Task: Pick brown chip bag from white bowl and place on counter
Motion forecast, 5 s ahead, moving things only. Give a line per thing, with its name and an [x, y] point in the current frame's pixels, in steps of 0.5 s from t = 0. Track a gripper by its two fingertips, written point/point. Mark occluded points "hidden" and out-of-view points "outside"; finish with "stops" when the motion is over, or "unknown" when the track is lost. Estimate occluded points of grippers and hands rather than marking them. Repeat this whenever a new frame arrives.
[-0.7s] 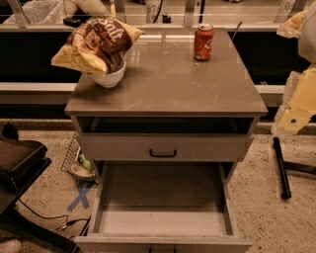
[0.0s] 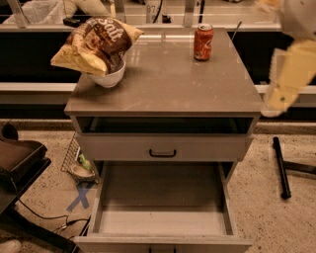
robot gripper: [269, 115]/[256, 6] [245, 87]/[237, 1] [230, 71]/[220, 0] [216, 62]/[200, 0] [194, 58]/[170, 0] [173, 54]/[139, 0] [153, 52]/[108, 5] [139, 52]/[85, 12] [135, 55]/[78, 17] [123, 57]/[87, 31] [115, 55]/[94, 36]

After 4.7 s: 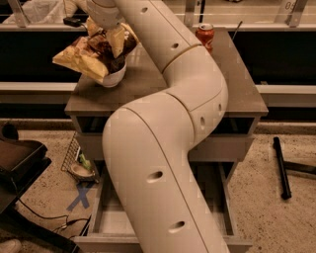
brown chip bag: [97, 51] [97, 50] [96, 49] [96, 43] [101, 22] [120, 16] [134, 24] [145, 39] [156, 54] [157, 66] [158, 74]
robot gripper: [117, 57]/[93, 37] [114, 54]/[94, 36] [111, 50]/[96, 35] [110, 41]/[98, 28] [115, 18]/[105, 6] [133, 12]/[123, 1] [146, 20]/[137, 9] [157, 35]/[148, 23] [167, 51]/[159, 36] [166, 64]/[159, 48] [166, 73]/[156, 47]

